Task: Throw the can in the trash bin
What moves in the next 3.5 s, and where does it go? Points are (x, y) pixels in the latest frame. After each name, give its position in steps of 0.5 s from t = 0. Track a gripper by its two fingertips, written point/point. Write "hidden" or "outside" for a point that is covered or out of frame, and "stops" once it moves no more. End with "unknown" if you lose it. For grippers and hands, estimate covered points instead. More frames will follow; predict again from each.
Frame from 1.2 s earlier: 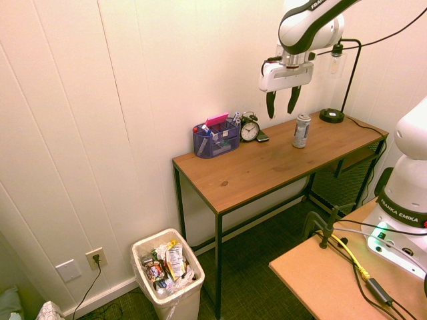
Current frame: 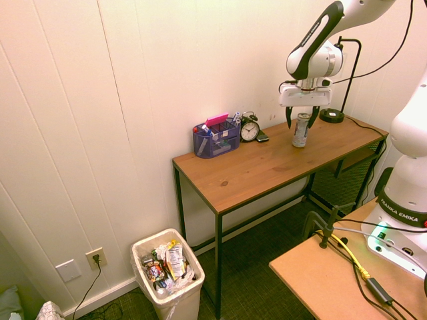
silver drink can: (302, 130) (302, 130) (302, 130) (299, 129) (275, 129) (208, 137) (174, 160) (175, 201)
robot gripper: (290, 129)/(309, 128) (291, 127)/(309, 127) (294, 128)/(309, 128) (295, 128)/(306, 126) (271, 128)/(284, 123) (204, 138)/(217, 129) (169, 161)/(182, 154) (159, 159)/(177, 152)

